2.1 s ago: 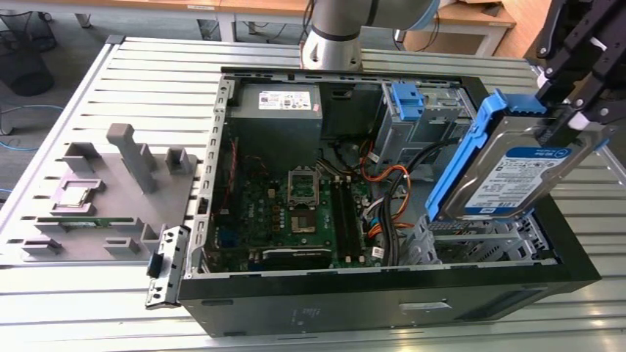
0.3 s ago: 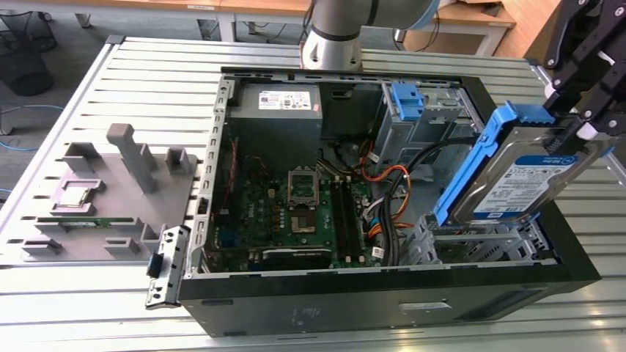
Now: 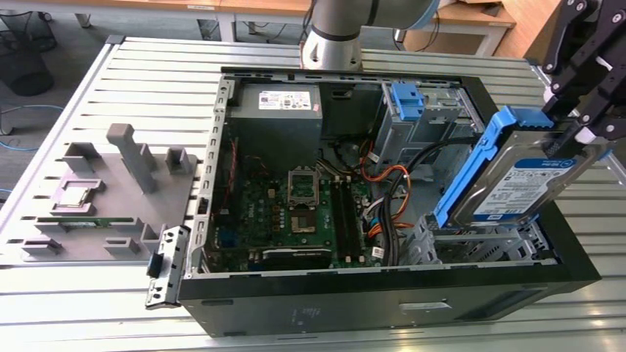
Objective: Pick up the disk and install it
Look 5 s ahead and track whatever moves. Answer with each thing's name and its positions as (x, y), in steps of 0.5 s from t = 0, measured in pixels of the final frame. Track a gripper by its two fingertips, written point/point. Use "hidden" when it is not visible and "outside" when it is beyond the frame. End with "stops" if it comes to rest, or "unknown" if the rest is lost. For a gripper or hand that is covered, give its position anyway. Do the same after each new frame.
hard disk in blue caddy: (517, 175) (514, 178) (513, 179) (511, 181) stops
gripper: (537, 132)/(553, 153) (533, 137)/(548, 157) (532, 137)/(548, 158) (530, 139)/(545, 160) (528, 141)/(543, 162) stops

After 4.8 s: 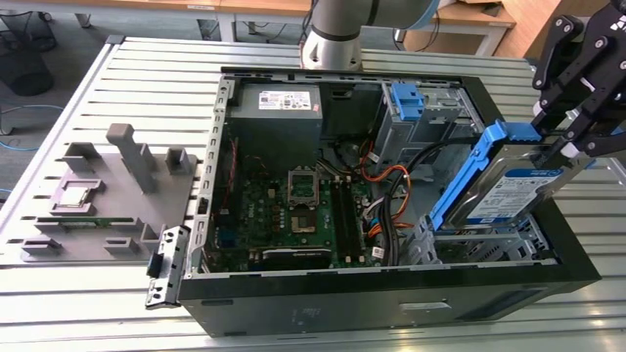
hard disk in blue caddy: (508, 184) (507, 184) (507, 185) (506, 185) (505, 186) (502, 188) (500, 191) (497, 194) (493, 199) (490, 204) (486, 208)
gripper: (527, 143)/(541, 164) (527, 144)/(541, 164) (526, 145)/(540, 165) (526, 145)/(540, 165) (525, 144)/(539, 165) (523, 146)/(537, 167) (520, 150)/(534, 171) (516, 156)/(529, 176) (512, 162)/(524, 183) (507, 169)/(519, 189) (503, 175)/(514, 195)

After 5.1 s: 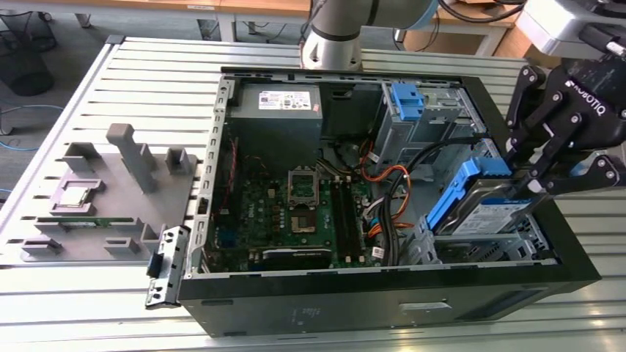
hard disk in blue caddy: (485, 209) (481, 213) (477, 218) (473, 222) (472, 224) (471, 225) stops
gripper: (502, 176)/(513, 196) (498, 182)/(509, 202) (494, 188)/(504, 209) (490, 195)/(501, 215) (487, 200)/(497, 220) stops

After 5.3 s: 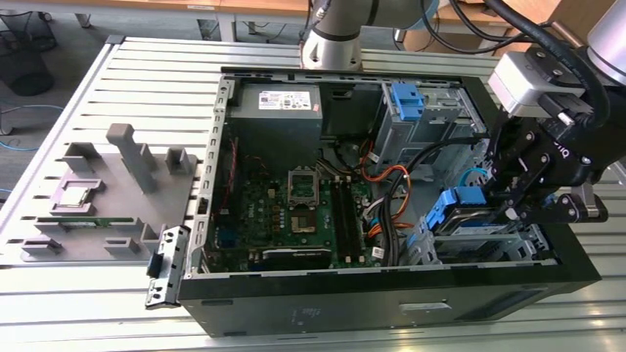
hard disk in blue caddy: (468, 228) (477, 220) (485, 213) (493, 205) (498, 200) (501, 197) (504, 194) stops
gripper: (486, 202)/(495, 222) (492, 195)/(503, 215) (503, 183)/(514, 204) (515, 170)/(528, 190) (529, 154)/(543, 176) (535, 147)/(550, 169) (535, 147)/(550, 169) (534, 147)/(548, 169) (535, 148)/(550, 169) (534, 149)/(548, 171) (530, 154)/(544, 175)

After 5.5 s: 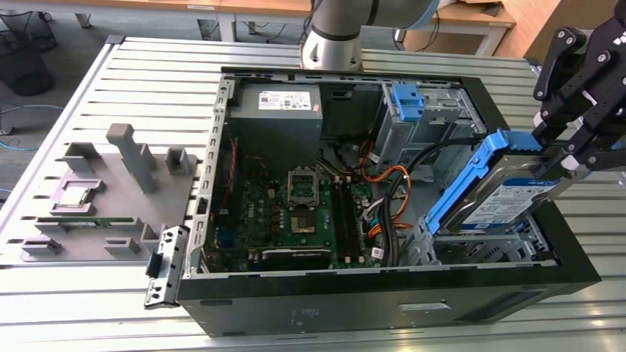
hard disk in blue caddy: (505, 192) (505, 190) (504, 189) (504, 187) (504, 186) (505, 188) (505, 189) (504, 192) (502, 195) (499, 199) (496, 203)
gripper: (527, 156)/(541, 178) (528, 155)/(542, 176) (530, 152)/(544, 173) (528, 147)/(541, 169) (528, 147)/(542, 169) (530, 150)/(543, 171) (529, 151)/(543, 172) (527, 154)/(541, 175) (525, 157)/(539, 178) (522, 162)/(535, 184) (519, 169)/(531, 190)

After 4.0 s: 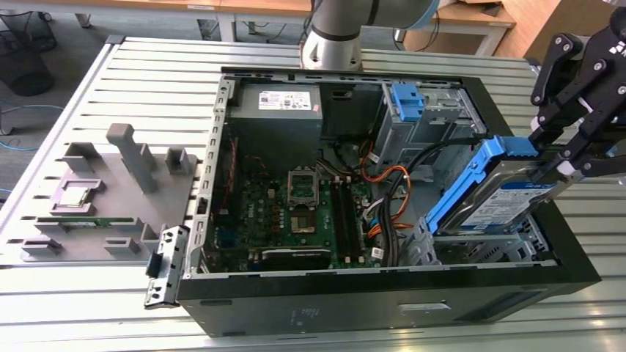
hard disk in blue caddy: (502, 195) (499, 199) (496, 203) (492, 207) (488, 212) (483, 217) (455, 245) stops
gripper: (525, 157)/(539, 178) (522, 162)/(535, 184) (519, 169)/(531, 190) (515, 175)/(528, 196) (513, 180)/(525, 201) (513, 180)/(525, 201) (511, 176)/(527, 204) (511, 177)/(527, 204) (506, 182)/(522, 209) (502, 187)/(517, 214) (499, 192)/(513, 219)

